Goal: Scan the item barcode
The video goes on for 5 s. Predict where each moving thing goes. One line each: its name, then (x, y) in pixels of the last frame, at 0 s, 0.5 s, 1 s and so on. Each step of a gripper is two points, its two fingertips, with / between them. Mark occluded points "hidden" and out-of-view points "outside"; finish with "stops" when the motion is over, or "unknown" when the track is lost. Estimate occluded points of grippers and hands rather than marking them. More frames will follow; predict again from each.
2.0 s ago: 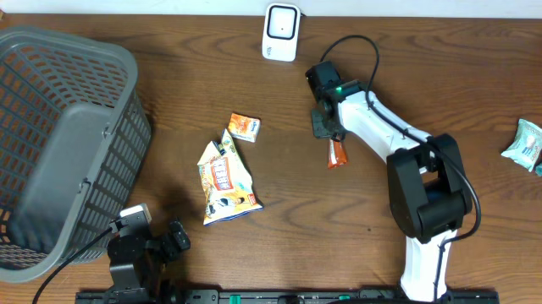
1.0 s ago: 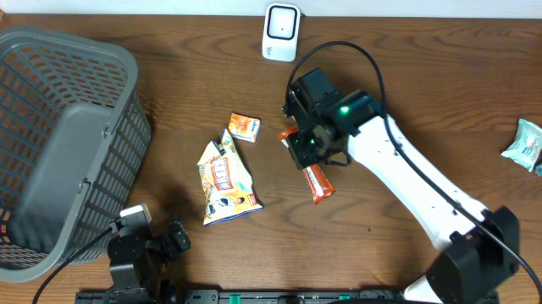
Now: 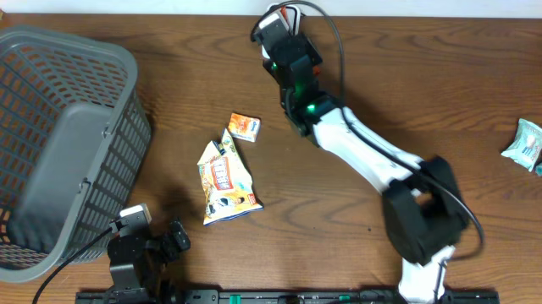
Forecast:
red snack bar: (301, 41) (296, 4) (281, 5) (290, 14) (374, 30) (460, 76) (505, 127) stops
robot's right gripper: (290, 31)/(290, 31) outside outside outside (377, 5)/(377, 5) (494, 76)/(494, 76) (488, 108)/(528, 122) (402, 37)/(441, 53) (260, 118)/(292, 128) (241, 122)/(261, 132) (244, 126)/(261, 137)

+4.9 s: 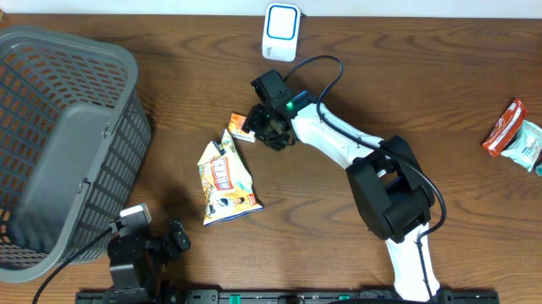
small orange packet: (244, 127) (240, 128) (266, 120) (279, 158) (280, 167) (285, 177) (279, 159) (275, 113) (270, 101) (274, 50) (282, 24)
robot's right gripper: (245, 127)/(262, 139) (245, 132)/(245, 132) (273, 119)/(273, 119) (288, 158)/(288, 158) (285, 160)/(285, 160) (290, 170)/(290, 170) (285, 149)/(285, 149) (290, 111)/(290, 111) (278, 119)/(278, 119) (281, 56)/(281, 56) (288, 26)/(288, 26)

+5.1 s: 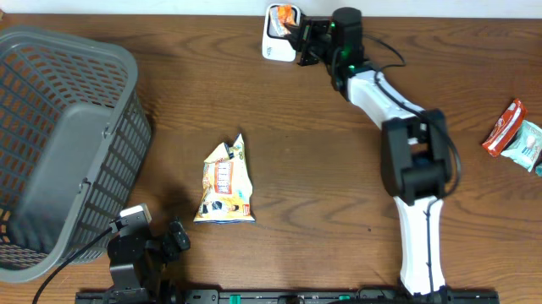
small orange packet: (284, 19) (267, 16) (337, 54) (407, 92) (477, 130) stops
yellow snack bag: (225, 183) (225, 183) (225, 183) (225, 183) (225, 183) (225, 183) (225, 183) (225, 183) (230, 187) (243, 192) (260, 184)
robot's right gripper: (284, 26)/(284, 26) (268, 24)/(268, 24) (299, 53)/(299, 53) (452, 95)/(452, 95) (493, 118)/(500, 144) (463, 66)/(483, 104) (275, 119)/(314, 128) (203, 156)/(244, 147) (200, 171)/(235, 160) (230, 189)/(252, 184) (257, 161)/(293, 154)

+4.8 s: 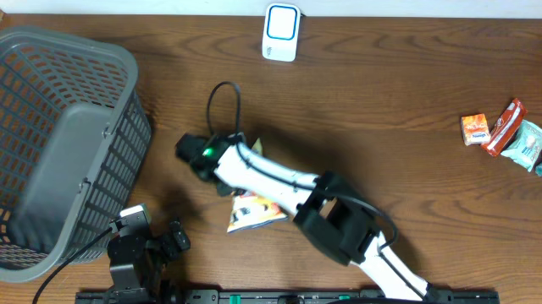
yellow snack bag: (252, 190) (271, 175) (280, 169) (283, 169) (286, 169) (290, 169) (290, 169) (290, 169) (290, 169) (290, 169) (298, 168)
robot's right gripper: (238, 181)/(263, 175) (267, 127)/(310, 124) (261, 149)/(305, 142) (251, 160)/(292, 153) (269, 180)/(272, 179) (279, 177)/(288, 174) (261, 146)/(306, 134) (257, 141)/(303, 130) (252, 147)/(296, 139) (250, 157)/(287, 152) (287, 175)/(290, 175)

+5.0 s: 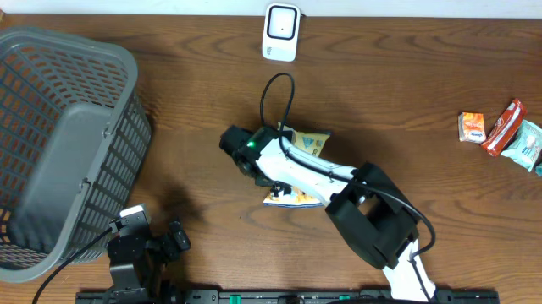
yellow snack bag: (298, 168) (283, 155) (262, 147) (249, 142) (248, 141) (256, 135) (280, 90) (304, 44) (316, 32) (326, 33) (421, 30)
robot's right gripper: (287, 175)/(290, 175) (277, 160)/(277, 160) (255, 160)/(255, 160) (247, 155)/(247, 155) (247, 154)/(247, 154) (251, 159)/(251, 159) (271, 132)/(271, 132) (310, 49)/(310, 49) (316, 42)/(316, 42) (313, 43)/(313, 43) (425, 31)/(425, 31)

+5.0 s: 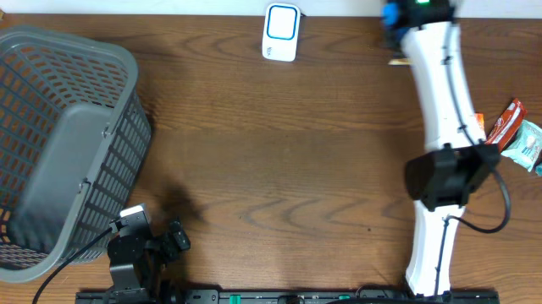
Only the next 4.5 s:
yellow snack bag: (421, 30) (495, 95) (499, 101) stops
robot's right gripper: (425, 31)/(425, 31) (485, 94)/(487, 95) (487, 84)/(529, 102) outside outside (534, 139)/outside (499, 203)/outside (506, 224)/outside outside outside

